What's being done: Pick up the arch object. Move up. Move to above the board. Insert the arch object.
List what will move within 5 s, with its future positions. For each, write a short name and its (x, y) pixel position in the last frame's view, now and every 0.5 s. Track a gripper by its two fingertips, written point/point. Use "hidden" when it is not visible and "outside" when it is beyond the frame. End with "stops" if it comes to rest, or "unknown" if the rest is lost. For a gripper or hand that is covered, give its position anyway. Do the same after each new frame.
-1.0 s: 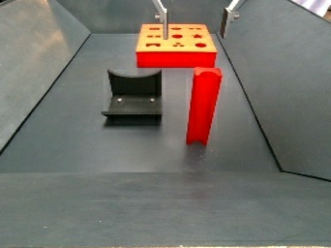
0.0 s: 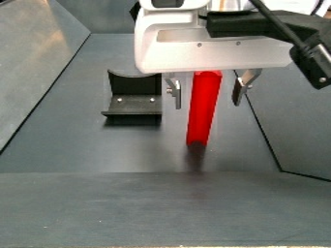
red arch peg: (204, 106) (204, 106) (204, 105) (207, 106) (208, 108) (212, 87) (219, 50) (226, 12) (227, 1) (210, 0) (200, 0)
gripper: (181, 105)/(231, 102) (181, 98)/(229, 95) (188, 95)/(219, 94) (195, 96)/(217, 94) (196, 97)/(218, 96) (199, 76)/(223, 75) (204, 42)/(230, 41) outside outside outside outside

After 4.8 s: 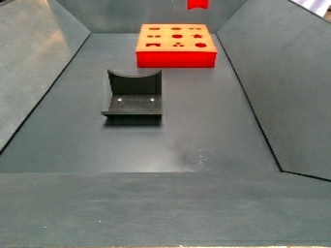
red arch peg: (200, 0) hidden hidden hidden (177, 0) (167, 0) (161, 1) (152, 9) (148, 15) (152, 18) (149, 26)
gripper: outside outside outside outside outside outside outside outside (141, 0)/(155, 0) (145, 4)/(158, 4) (142, 16)/(155, 16)

